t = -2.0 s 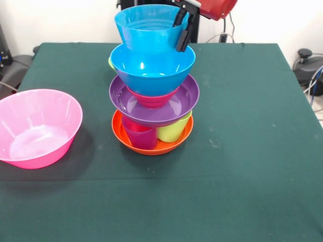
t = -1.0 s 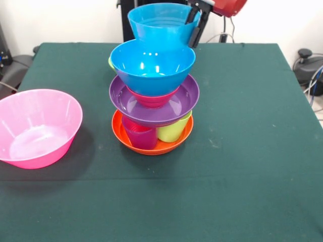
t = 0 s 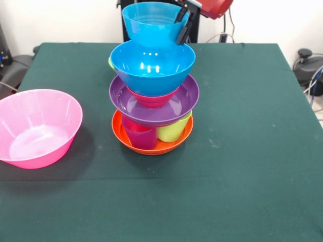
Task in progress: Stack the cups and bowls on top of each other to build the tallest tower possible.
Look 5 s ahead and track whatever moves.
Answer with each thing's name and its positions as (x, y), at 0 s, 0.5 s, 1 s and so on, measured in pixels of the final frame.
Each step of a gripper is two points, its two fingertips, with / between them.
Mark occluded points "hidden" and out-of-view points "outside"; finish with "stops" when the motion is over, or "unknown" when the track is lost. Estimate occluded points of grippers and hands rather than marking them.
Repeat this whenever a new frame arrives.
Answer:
small blue bowl: (156, 26) (148, 29) (147, 29) (144, 30) (139, 34) (148, 44) (155, 48) (155, 49) (156, 50) (152, 66) (152, 66)
gripper: (177, 42)/(177, 42) (170, 45)/(170, 45) (168, 45)/(168, 45) (166, 46)/(166, 46) (160, 50)/(160, 50) (170, 60)/(170, 60) (178, 64)/(178, 64) (178, 65)/(178, 65) (181, 66)/(177, 64) (189, 68)/(169, 57) (193, 70)/(172, 59)

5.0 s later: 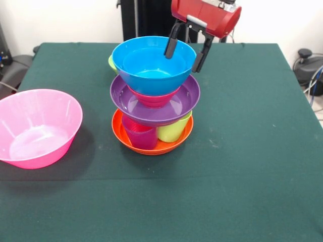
gripper: (193, 70)/(172, 59) (188, 69)/(168, 58) (160, 68)/(140, 57) (122, 79)/(102, 67) (100, 100)/(78, 89) (119, 128)/(98, 120) (119, 132)/(98, 124) (100, 135)/(79, 127) (90, 137)/(69, 129) (85, 144)/(64, 137) (90, 149)/(70, 143)

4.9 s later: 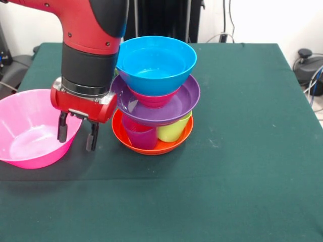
small blue bowl: (152, 66) (158, 64) (162, 63) stops
large pink bowl: (35, 129) (35, 128) (32, 127) (20, 123) (2, 115) (5, 116) stops
large blue bowl: (154, 66) (159, 63) (163, 62) stops
small magenta bowl: (154, 90) (159, 88) (161, 87) stops
purple plate: (155, 96) (159, 94) (161, 92) stops
gripper: (88, 149)/(68, 142) (96, 147)/(76, 141) (96, 146)/(76, 140) (78, 142)/(59, 135) (50, 135)/(31, 128) (51, 139)/(31, 133) (79, 144)/(58, 140) (94, 138)/(72, 134) (85, 131)/(62, 126) (80, 123)/(58, 118) (66, 111)/(45, 105)

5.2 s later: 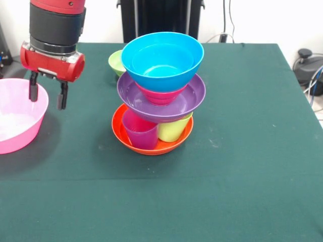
large pink bowl: (7, 116) (7, 116) (7, 116) (7, 116) (7, 116) (7, 116) (3, 113) (1, 102) (6, 81) (18, 49) (28, 18)
gripper: (61, 109)/(41, 103) (54, 105)/(34, 99) (52, 106)/(33, 100) (52, 108)/(33, 102) (51, 110)/(33, 104) (52, 113)/(35, 108) (50, 114)/(44, 112) (32, 108)/(32, 108) (36, 93)/(36, 93) (50, 58)/(50, 58) (62, 24)/(62, 24)

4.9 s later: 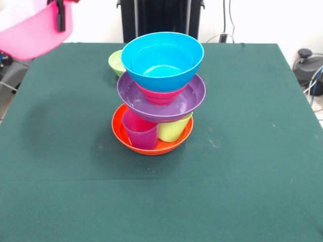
large pink bowl: (24, 26) (42, 6) (75, 3) (114, 11) (125, 14) (127, 17) (137, 22) (140, 23) (139, 23) (141, 24) (147, 29)
gripper: (59, 31)/(59, 31) outside outside (157, 1)/(157, 1) (171, 13)/(171, 13) (171, 18)/(171, 18) (177, 26)/(177, 26) (183, 29)/(183, 29) (181, 30)/(181, 30) (181, 30)/(181, 30) (185, 34)/(185, 34)

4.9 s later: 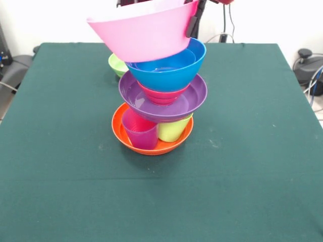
small blue bowl: (164, 61) (164, 61) (164, 61) (164, 61) (164, 61) (164, 61) (167, 60) (169, 58) (170, 57) (168, 58) (166, 60)
large pink bowl: (145, 29) (158, 30) (163, 27) (155, 24) (150, 26) (156, 31) (165, 33) (172, 33) (171, 32) (164, 31) (157, 32)
large blue bowl: (165, 62) (165, 62) (165, 62) (165, 62) (165, 62) (165, 62) (167, 61) (170, 59) (171, 58) (168, 59) (166, 60)
gripper: (185, 34)/(185, 34) (201, 36)/(201, 36) (205, 35)/(205, 35) (193, 33)/(193, 33) (189, 38)/(189, 38) (198, 40)/(198, 40) (208, 42)/(208, 42) (212, 46)/(212, 46) (211, 45)/(211, 45) (202, 43)/(202, 43) (194, 46)/(194, 46)

